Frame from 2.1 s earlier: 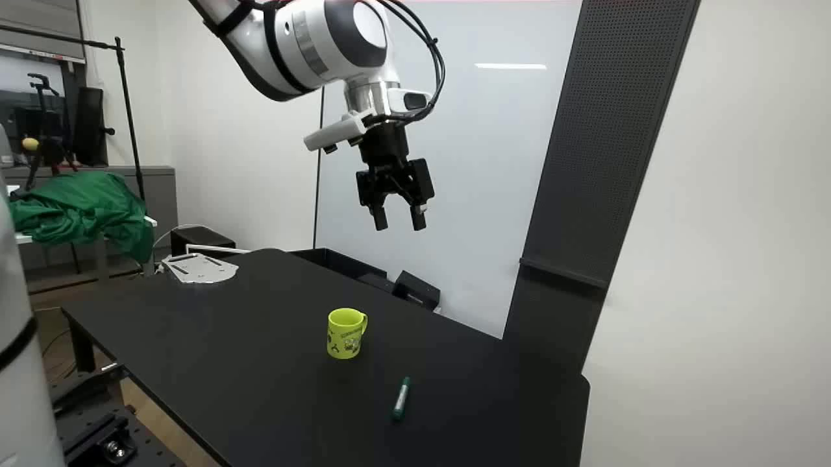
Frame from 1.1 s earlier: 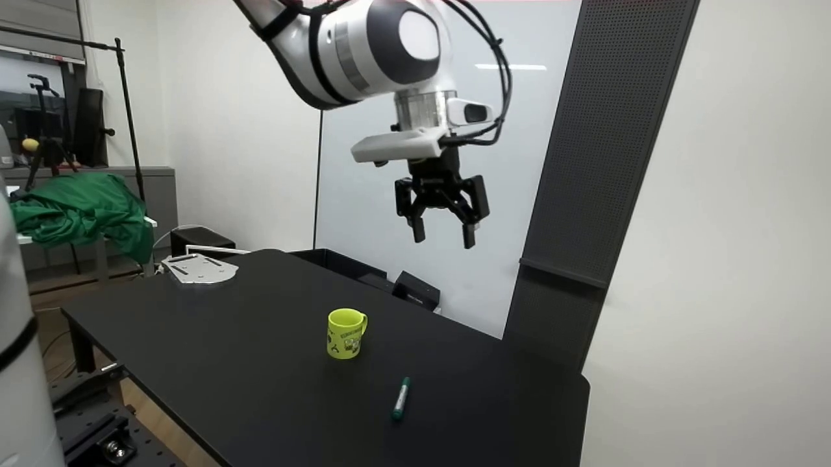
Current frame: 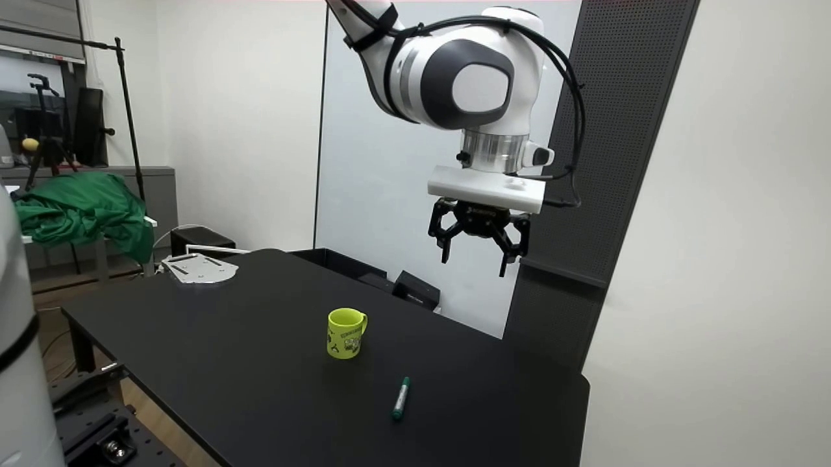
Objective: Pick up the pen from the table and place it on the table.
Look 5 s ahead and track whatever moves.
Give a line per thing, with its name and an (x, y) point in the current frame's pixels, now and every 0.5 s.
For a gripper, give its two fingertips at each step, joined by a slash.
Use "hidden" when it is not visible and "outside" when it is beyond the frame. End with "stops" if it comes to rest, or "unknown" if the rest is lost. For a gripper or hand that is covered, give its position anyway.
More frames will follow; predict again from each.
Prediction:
gripper: (501, 272)/(449, 260) (474, 257)/(427, 249) (444, 254)/(401, 245) (438, 262)/(396, 252) (440, 265)/(398, 255) (441, 293)/(400, 283) (443, 325)/(403, 315) (445, 336)/(406, 325) (446, 339)/(406, 328) (434, 367)/(395, 357) (427, 384)/(389, 374)

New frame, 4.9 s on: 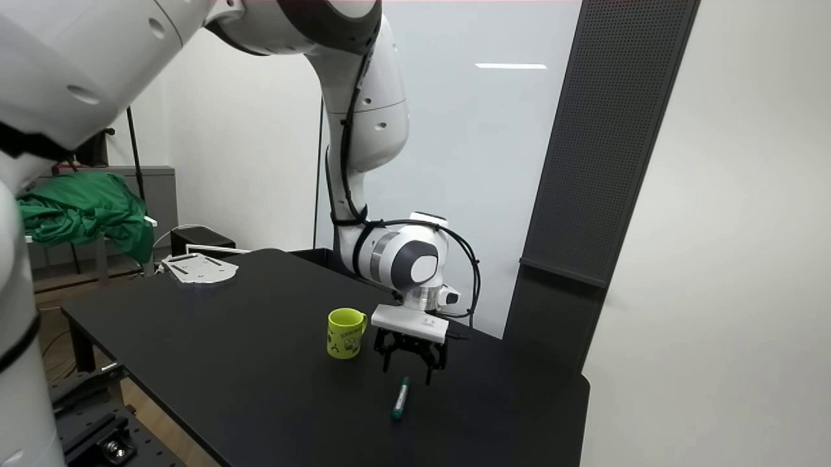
green marker pen: (401, 398) (401, 398) (401, 398) (410, 401) (422, 391) (414, 354) (383, 317) (365, 307) (353, 306) (341, 305) (340, 313)
gripper: (427, 380)/(389, 370) (427, 393)/(389, 382) (423, 402)/(391, 392) (418, 405)/(404, 400) (428, 401)/(421, 397) (418, 361)/(413, 355) (381, 322)/(378, 316) (356, 300)/(355, 295) (341, 297)/(341, 292) (335, 305)/(336, 299) (335, 322)/(337, 311)

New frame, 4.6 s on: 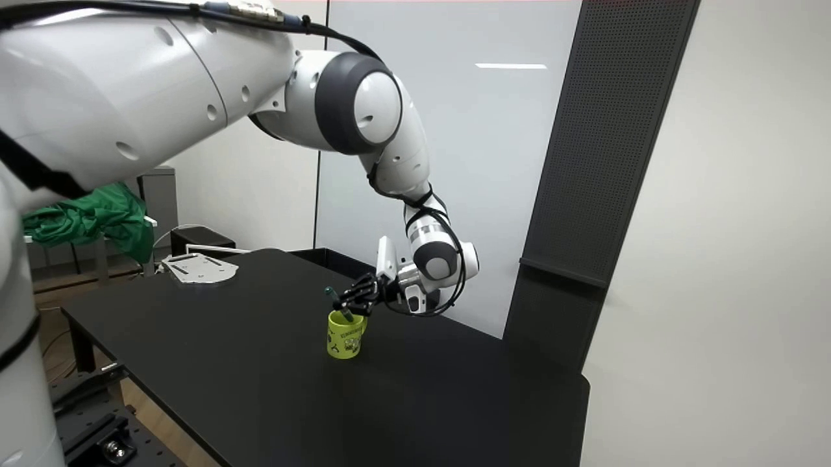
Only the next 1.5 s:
green marker pen: (339, 305) (340, 315) (341, 324) (341, 333)
gripper: (335, 309)/(336, 303) (337, 321)/(340, 308) (359, 305)/(358, 281) (386, 307)/(373, 284)

